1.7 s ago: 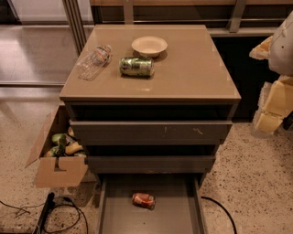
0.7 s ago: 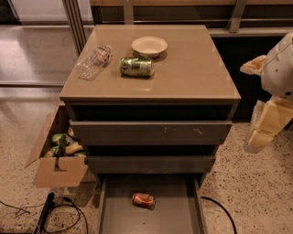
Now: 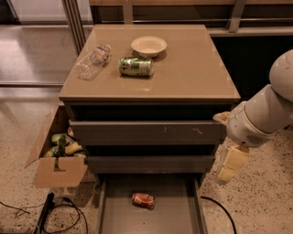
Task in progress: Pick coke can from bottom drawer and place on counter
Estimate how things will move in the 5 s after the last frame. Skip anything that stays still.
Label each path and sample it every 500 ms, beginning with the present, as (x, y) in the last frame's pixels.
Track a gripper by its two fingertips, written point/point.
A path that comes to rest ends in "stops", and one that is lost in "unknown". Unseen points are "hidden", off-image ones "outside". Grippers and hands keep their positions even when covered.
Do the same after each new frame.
robot gripper: (213, 117)/(221, 183) (206, 125)/(212, 188) (198, 133)/(204, 193) (193, 142)/(192, 198) (190, 150)/(183, 202) (184, 155)/(177, 203) (179, 158)/(173, 205) (178, 167)/(168, 212) (176, 177)/(164, 218) (172, 184)/(159, 222) (167, 187)/(155, 223)

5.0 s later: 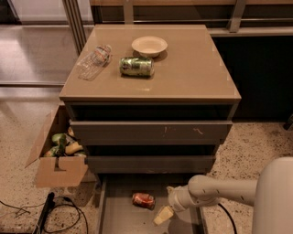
robot gripper: (167, 187)/(155, 223) (165, 184)/(152, 219) (163, 181)/(148, 214) (160, 182)/(146, 216) (157, 184)/(143, 218) (156, 186)/(142, 219) (155, 186)/(141, 218) (155, 185)/(141, 216) (155, 186)/(141, 217) (153, 189)/(141, 213) (150, 192)/(141, 210)

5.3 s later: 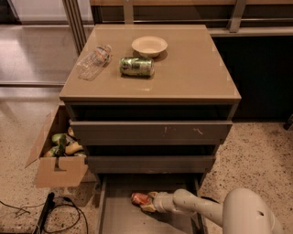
red coke can: (142, 200) (142, 200) (141, 200) (144, 198) (147, 196) (151, 191) (157, 180) (160, 180) (165, 173) (172, 162) (179, 151)
robot gripper: (148, 194)/(141, 207) (148, 194)/(140, 207) (147, 194)/(140, 207) (150, 192)/(143, 206) (153, 189)/(146, 204) (156, 184)/(150, 199) (162, 172)/(156, 188) (164, 172)/(158, 189) (169, 164)/(164, 182) (176, 152)/(172, 173) (184, 139)/(179, 163)

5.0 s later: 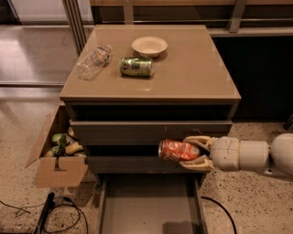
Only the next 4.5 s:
red coke can: (179, 151) (178, 145) (182, 127) (189, 103) (190, 86) (190, 76) (188, 73) (186, 75) stops
robot gripper: (184, 139)/(179, 163) (182, 134)/(179, 157) (187, 115)/(183, 139) (194, 90)/(190, 115) (196, 72)/(192, 97) (195, 62)/(191, 86) (194, 59)/(189, 82) (191, 61)/(186, 83) stops

